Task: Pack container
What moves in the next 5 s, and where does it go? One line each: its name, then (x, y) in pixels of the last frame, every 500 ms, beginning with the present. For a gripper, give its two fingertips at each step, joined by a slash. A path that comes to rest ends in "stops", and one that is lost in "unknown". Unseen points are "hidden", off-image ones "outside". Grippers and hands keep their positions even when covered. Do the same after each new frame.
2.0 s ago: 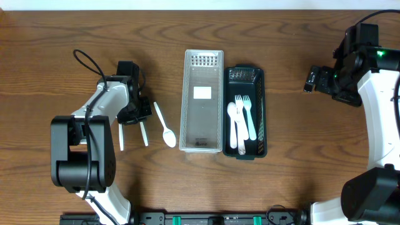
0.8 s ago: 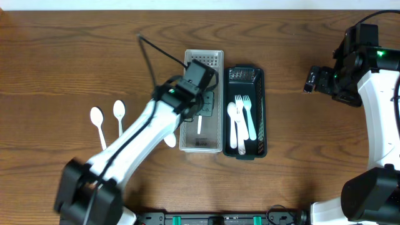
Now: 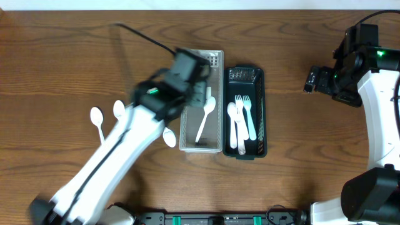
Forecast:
white plastic spoon: (165, 125) (165, 125) (165, 125) (165, 125) (164, 125) (162, 124) (187, 102) (201, 114) (202, 126) stops
robot's left gripper: (181, 86)/(202, 89) (125, 105)/(148, 94) (144, 121)/(166, 113) (151, 126)/(173, 119) (160, 124)/(164, 123) (160, 128)/(161, 128) (184, 93)/(185, 93) (201, 109)/(202, 109) (189, 110)/(209, 114) (104, 89)/(140, 84) (98, 106)/(127, 97)

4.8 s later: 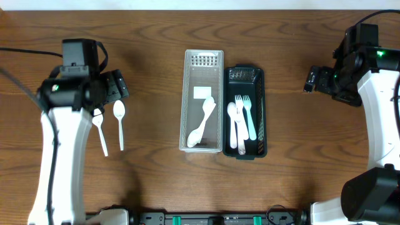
white plastic spoon: (119, 125) (119, 125) (119, 125) (122, 124) (124, 124) (148, 119) (205, 114) (205, 121) stops
robot's left gripper: (86, 96)/(118, 86) (111, 117)/(138, 109) (110, 125)/(136, 118) (119, 126)/(130, 123) (124, 125)/(125, 125) (148, 109)/(148, 109) (205, 114)/(206, 114) (198, 120)/(211, 124) (141, 93)/(163, 93) (57, 123)/(84, 104) (80, 131)/(103, 117)

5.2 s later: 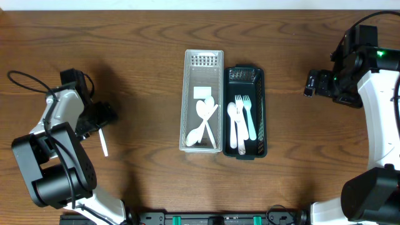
white plastic spoon: (99, 131) (99, 131) (104, 129) (115, 129) (179, 111) (200, 123) (205, 124) stops
robot's left gripper: (89, 134)/(112, 121) (96, 133)/(113, 123) (104, 128)/(105, 128) (115, 125)/(116, 125) (183, 103)/(183, 103) (200, 119)/(205, 120) (185, 95)/(211, 102) (110, 75)/(144, 68) (93, 73)/(126, 62) (97, 101)/(131, 92) (93, 151)/(127, 142)
robot's right gripper: (307, 91)/(339, 100) (307, 92)/(339, 101) (307, 92)/(339, 101) (307, 92)/(339, 101) (307, 92)/(339, 101) (307, 93)/(339, 102) (307, 93)/(339, 101) (283, 63)/(316, 66) (286, 45)/(321, 46) (299, 85)/(335, 88) (295, 140)/(330, 141)

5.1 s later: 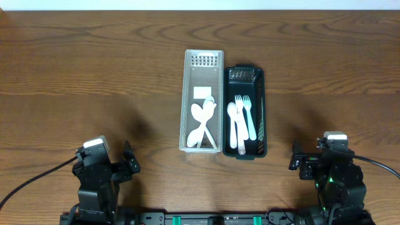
robot's left gripper: (93, 152)/(127, 143) (93, 153)/(127, 144) (93, 153)/(127, 144) (93, 153)/(127, 144) (93, 153)/(127, 144) (93, 153)/(127, 144) (93, 153)/(127, 144) (89, 156)/(123, 147) (117, 127)/(150, 132) (122, 125)/(155, 134) (121, 125)/(154, 133)
robot's right gripper: (295, 140)/(331, 141) (295, 140)/(331, 141) (295, 146)/(331, 147) (296, 126)/(332, 125) (287, 127)/(322, 124) stops

